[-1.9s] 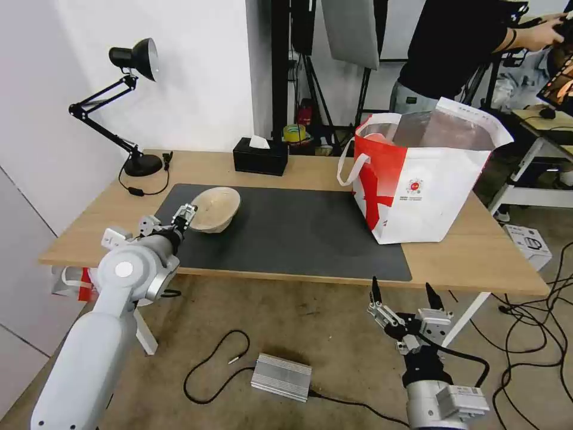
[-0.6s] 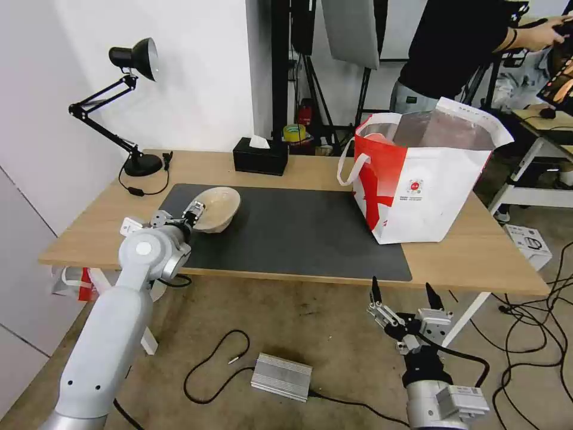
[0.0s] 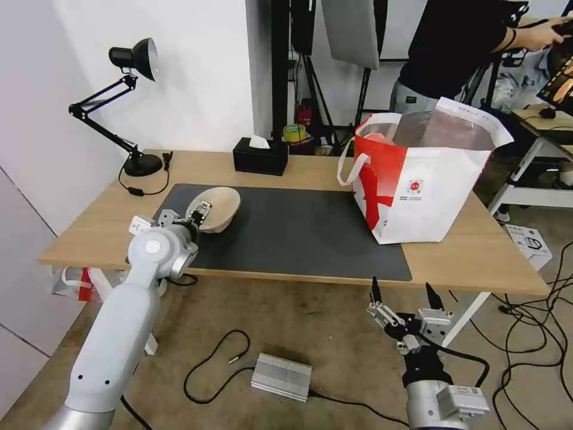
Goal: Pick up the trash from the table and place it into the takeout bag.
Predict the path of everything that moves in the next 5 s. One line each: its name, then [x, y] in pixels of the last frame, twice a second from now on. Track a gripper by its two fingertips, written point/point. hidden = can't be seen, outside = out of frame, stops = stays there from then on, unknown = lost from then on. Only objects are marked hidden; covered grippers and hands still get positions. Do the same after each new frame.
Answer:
beige paper bowl: [214, 210] [214, 210] [214, 210] [217, 207] [221, 203] [227, 185] [235, 169] [251, 151] [267, 132] [278, 117] [295, 107]
robot's left gripper: [196, 235]/[210, 204] [199, 234]/[213, 204] [201, 232]/[213, 206] [205, 223]/[210, 213] [207, 220]/[207, 219] [207, 198]/[207, 198] [214, 183]/[215, 183] [233, 164]/[233, 164] [242, 148]/[242, 148] [254, 131]/[255, 131] [269, 121]/[270, 121]

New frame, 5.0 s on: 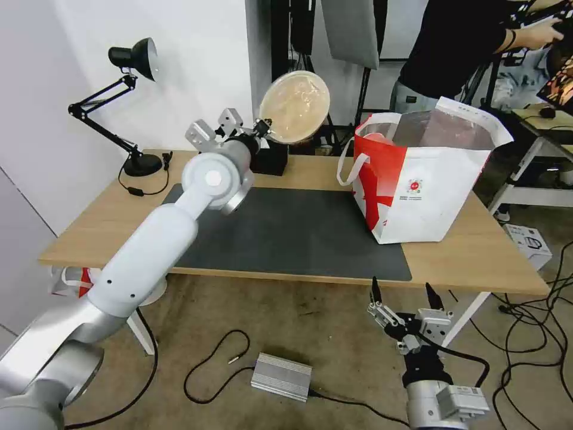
beige paper bowl: [295, 107] [313, 101] [337, 96] [362, 91] [380, 90] [386, 97] [387, 107] [387, 115] [394, 117] [397, 118] [388, 120]
robot's left gripper: [269, 121]/[270, 121] [288, 114]/[288, 114] [309, 106]/[310, 106] [335, 96]/[335, 96] [352, 101]/[352, 101] [361, 107]/[361, 107] [360, 115]/[361, 115] [360, 124]/[360, 124] [368, 128]/[368, 128] [363, 128]/[379, 126] [352, 128]/[386, 123]

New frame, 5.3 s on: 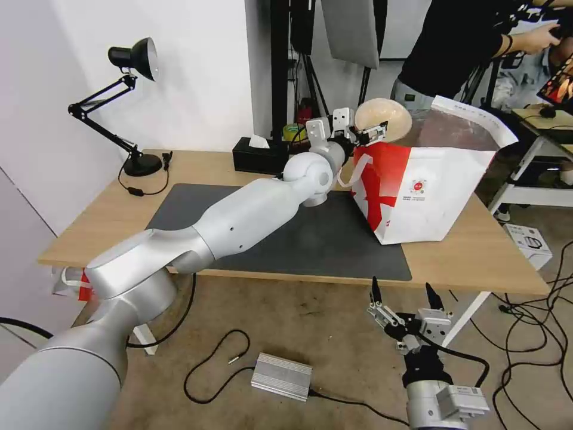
robot's left gripper: [351, 127]/[387, 122] [347, 126]/[384, 125] [340, 123]/[376, 124] [322, 115]/[358, 116] [299, 107]/[337, 107] [255, 120]/[293, 121] [216, 129]/[257, 132] [179, 150]/[223, 154] [166, 170]/[212, 173] [149, 204]/[198, 205] [159, 239]/[208, 239]

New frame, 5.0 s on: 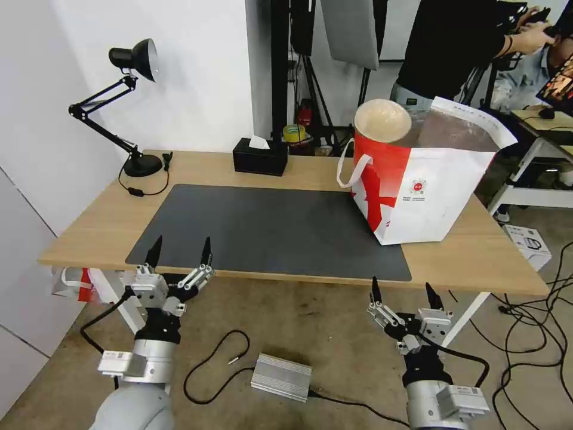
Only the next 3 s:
robot's left gripper: [159, 239]/[208, 239] [167, 258]/[216, 258] [172, 272]/[221, 272] stops

